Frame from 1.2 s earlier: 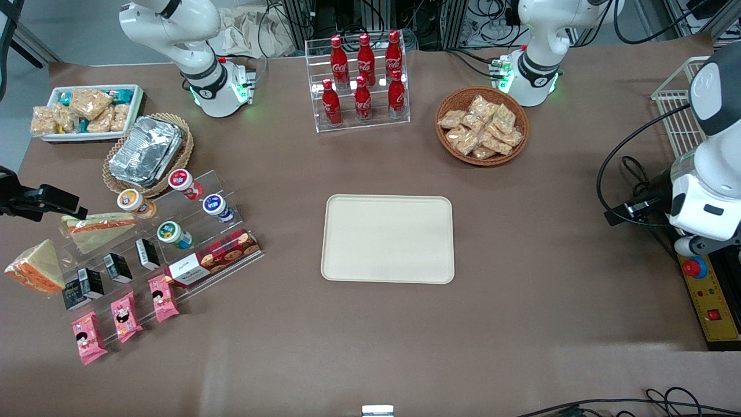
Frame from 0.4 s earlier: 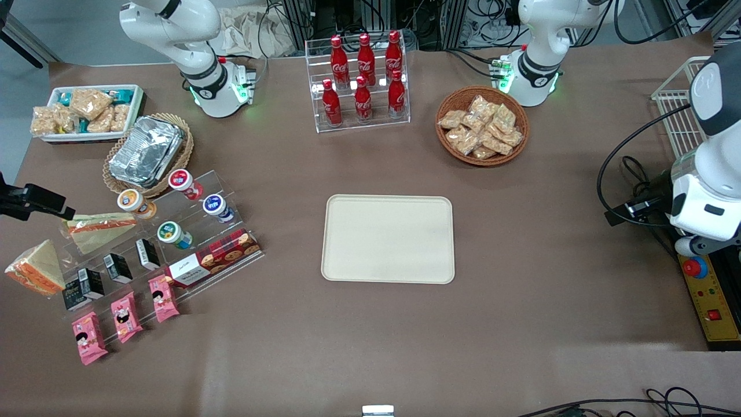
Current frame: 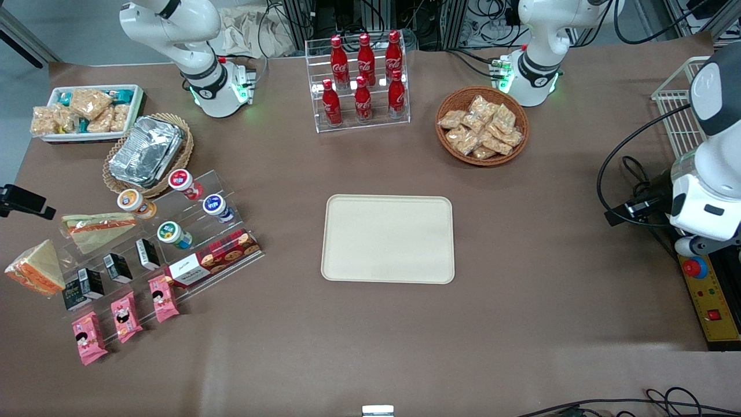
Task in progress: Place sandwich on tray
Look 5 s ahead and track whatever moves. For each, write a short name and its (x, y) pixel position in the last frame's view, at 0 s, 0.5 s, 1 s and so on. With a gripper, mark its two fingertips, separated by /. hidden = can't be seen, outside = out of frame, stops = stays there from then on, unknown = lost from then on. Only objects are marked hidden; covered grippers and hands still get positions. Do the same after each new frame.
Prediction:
wrapped triangular sandwich: (37, 268) (37, 268) (37, 268) (37, 268) (37, 268) (37, 268) (37, 268) (36, 268) (31, 269) (27, 270) (82, 265)
gripper: (11, 213)/(52, 215) (12, 221)/(58, 222) outside/(40, 223) outside/(23, 234) outside/(24, 241) outside/(36, 251) outside/(37, 255) (15, 277)/(48, 258) (26, 274)/(41, 264) outside/(11, 263) (81, 275)/(91, 263)

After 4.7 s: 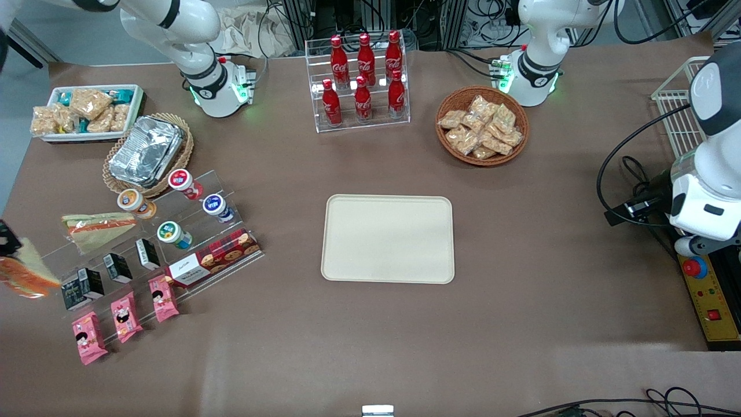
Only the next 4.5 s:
wrapped triangular sandwich: (24, 271) (139, 260) (254, 248) (327, 245) (349, 251) (372, 257) stops
gripper: (13, 273)/(26, 264) (156, 268)/(163, 256) (271, 252)/(273, 240) (352, 241)/(353, 231) (379, 250)/(379, 240) (378, 262)/(378, 249) (375, 272)/(378, 242) (256, 299)/(278, 263) (129, 269)/(160, 238) (78, 243)/(116, 233)

